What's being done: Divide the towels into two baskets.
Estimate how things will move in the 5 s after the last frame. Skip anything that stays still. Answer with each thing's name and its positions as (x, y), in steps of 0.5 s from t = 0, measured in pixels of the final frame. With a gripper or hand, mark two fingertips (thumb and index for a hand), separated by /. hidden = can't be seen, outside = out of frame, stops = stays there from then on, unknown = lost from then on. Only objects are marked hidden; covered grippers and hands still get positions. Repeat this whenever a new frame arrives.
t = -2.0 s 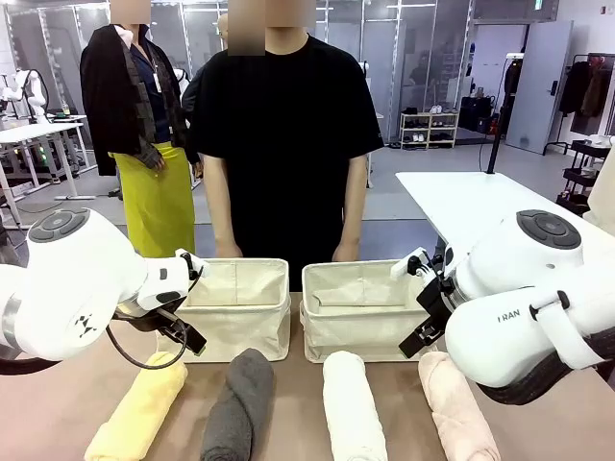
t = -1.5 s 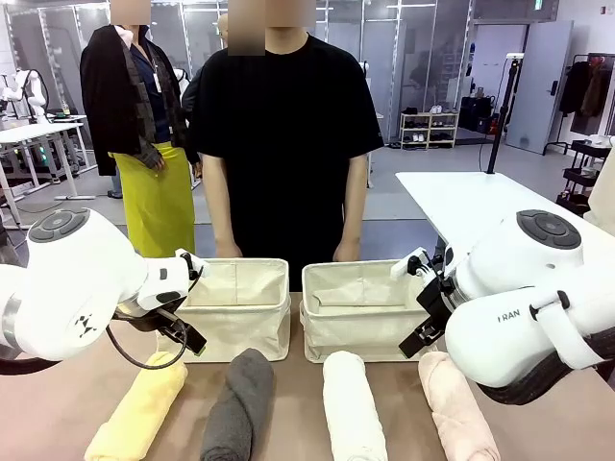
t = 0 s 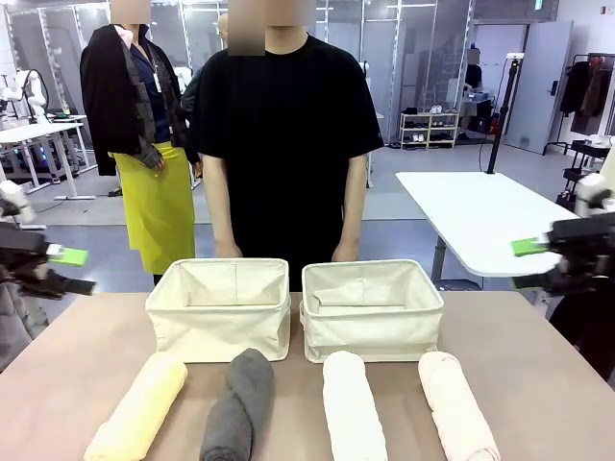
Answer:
hand on the left: (241, 270)/(233, 285) (242, 270)/(233, 285) (243, 270)/(234, 286) (247, 270)/(239, 286) (256, 270)/(247, 285) (263, 268)/(254, 283) (266, 262)/(258, 278) (266, 262)/(258, 278) (252, 264)/(244, 280) (237, 265)/(229, 280) (235, 265)/(227, 280)
hand on the right: (332, 271)/(340, 286) (333, 271)/(341, 286) (334, 271)/(342, 287) (340, 263)/(346, 278) (350, 242)/(354, 255) (359, 229)/(362, 242) (362, 244)/(369, 263) (362, 244)/(371, 265) (356, 243)/(366, 264) (349, 241)/(358, 263) (347, 240)/(354, 262)
robot's left gripper: (86, 263)/(95, 288) outside outside stops
robot's right gripper: (508, 283)/(508, 249) outside outside outside outside outside outside outside (607, 304)/(581, 272) (507, 328)/(466, 314) (477, 361)/(432, 357)

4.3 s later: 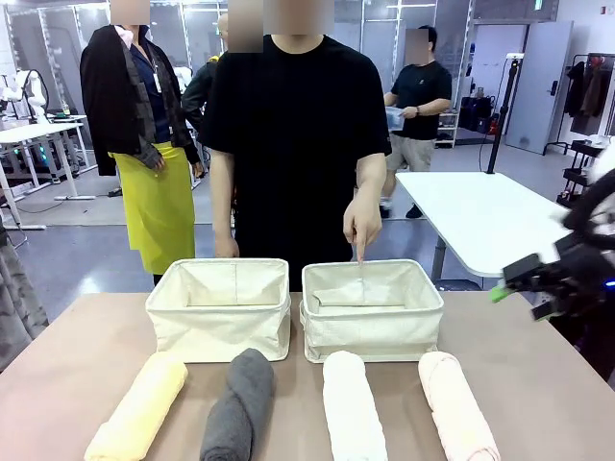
rolled pale pink towel: (458, 410) (458, 410) (458, 410) (458, 410) (458, 410) (460, 406) (476, 383) (481, 332) (435, 280) (410, 272) (397, 276)
robot's right gripper: (538, 313)/(500, 293) (483, 348)/(439, 342) (475, 379)/(428, 377) (464, 410)/(431, 408) (464, 411)/(441, 409) (463, 410)/(441, 409) (470, 372)/(451, 378) (471, 328)/(461, 341) (419, 279)/(419, 295) (390, 268)/(392, 283) (393, 265)/(396, 280)

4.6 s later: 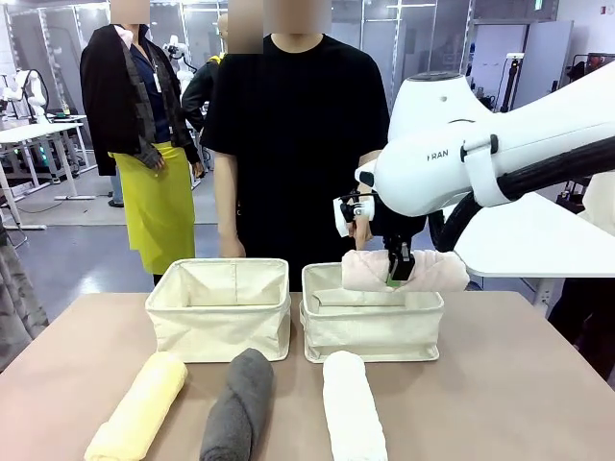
rolled pale pink towel: (405, 271) (396, 278) (387, 284) (378, 291) (372, 301) (367, 310) stops
hand on the right: (350, 236)/(360, 259) (350, 238)/(360, 260) (350, 239)/(360, 261) (351, 240)/(360, 261) (351, 252)/(360, 270) (352, 264)/(359, 279) (352, 269)/(358, 283) stops
robot's right gripper: (389, 269)/(392, 283) (390, 265)/(393, 280) (368, 272)/(371, 285) (363, 288)/(367, 302) (359, 281)/(364, 304) (359, 276)/(365, 305) (359, 276)/(365, 305) (359, 277)/(365, 305) (374, 251)/(376, 280) (431, 254)/(415, 273) (545, 293)/(536, 291)

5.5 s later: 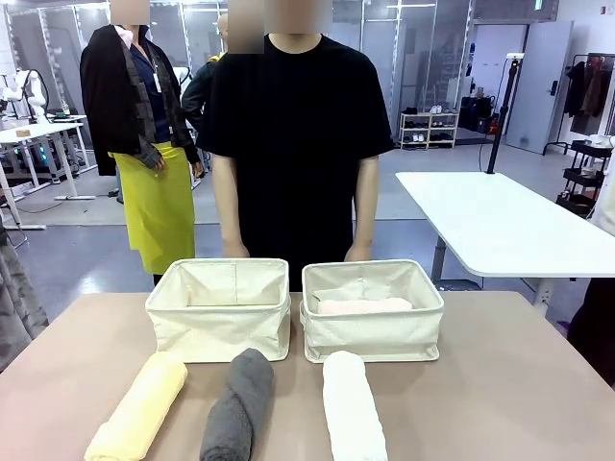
hand on the left: (250, 268)/(241, 283) (251, 268)/(242, 283) (252, 266)/(244, 281) (254, 264)/(245, 280) (255, 263)/(246, 279) (232, 265)/(223, 280) (234, 266)/(225, 281) (236, 266)/(228, 281) (239, 265)/(230, 280) stops
hand on the right: (344, 270)/(352, 284) (346, 269)/(354, 284) (350, 259)/(360, 277) (355, 248)/(366, 269) (357, 242)/(370, 264) (350, 241)/(365, 264) stops
robot's right gripper: outside outside outside outside outside (601, 342)/(590, 322) (492, 349)/(459, 331) (423, 361)/(379, 354) (396, 381)/(348, 380) (396, 389)/(346, 390) (393, 384)/(344, 385)

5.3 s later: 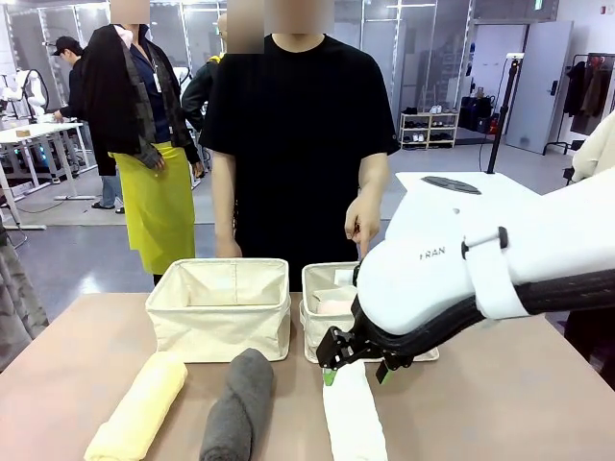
rolled white towel: (354, 411) (354, 411) (354, 411) (352, 412) (356, 393) (360, 369) (360, 345) (357, 321) (359, 288) (369, 256) (371, 271)
hand on the right: (349, 238)/(364, 261) (349, 239)/(364, 262) (350, 239)/(364, 262) (350, 239)/(364, 262) (350, 239)/(364, 262) (350, 239)/(364, 262) (349, 239)/(364, 262) (349, 240)/(363, 262) (349, 241)/(363, 263) (348, 243)/(362, 265) (348, 251)/(359, 271)
robot's right gripper: (378, 383)/(328, 382) (378, 396)/(327, 398) (376, 414)/(325, 417) (364, 421)/(331, 424) (360, 414)/(332, 416) (366, 375)/(340, 383) (361, 333)/(348, 350) (356, 328)/(345, 346) (370, 272)/(365, 289) (372, 252)/(373, 266) (374, 268)/(377, 280)

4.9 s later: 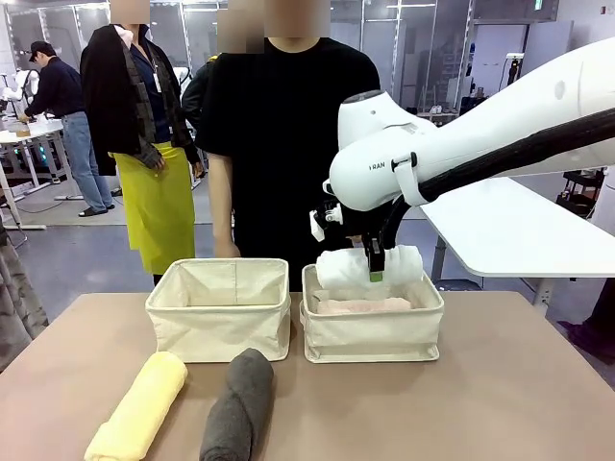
rolled white towel: (370, 268) (372, 277) (374, 286) (376, 309) (373, 326) stops
hand on the right: (348, 247)/(360, 268) (349, 262)/(358, 279) (351, 268)/(359, 283) stops
robot's right gripper: (373, 265)/(376, 278) (376, 275)/(378, 288) (374, 268)/(378, 290) (373, 263)/(377, 287) (372, 261)/(377, 285) (373, 261)/(377, 286) (373, 261)/(377, 286) (372, 259)/(375, 283) (399, 243)/(392, 263) (487, 277)/(484, 271) outside

